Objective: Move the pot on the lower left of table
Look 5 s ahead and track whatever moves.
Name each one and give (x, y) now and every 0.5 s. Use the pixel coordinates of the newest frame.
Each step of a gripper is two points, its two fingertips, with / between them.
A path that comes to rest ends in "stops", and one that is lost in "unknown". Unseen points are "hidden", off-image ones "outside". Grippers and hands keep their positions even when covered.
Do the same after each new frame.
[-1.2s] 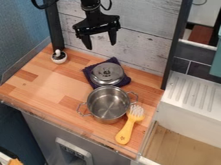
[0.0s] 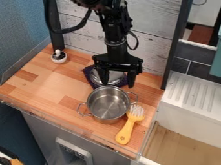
steel pot with two handles: (108, 104) (108, 104) (108, 104) (108, 104) (105, 101) (104, 101) (103, 101) (78, 89) (54, 77) (37, 75) (32, 79)
black robot gripper: (105, 85)/(131, 87) (97, 92)/(118, 103) (99, 102)/(116, 118) (100, 111)/(114, 127) (104, 114)/(111, 124) (107, 112)/(112, 118) (109, 111)/(114, 113) (88, 94)/(92, 97) (66, 78)/(70, 82) (50, 76)/(55, 78) (47, 80)/(51, 82)

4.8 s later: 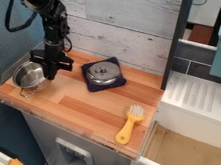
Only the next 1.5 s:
steel pot with two handles: (32, 76) (32, 81) stops
black robot gripper: (47, 78)/(51, 80) (46, 81)/(52, 83) (45, 78)/(58, 81) (43, 75)/(64, 79)

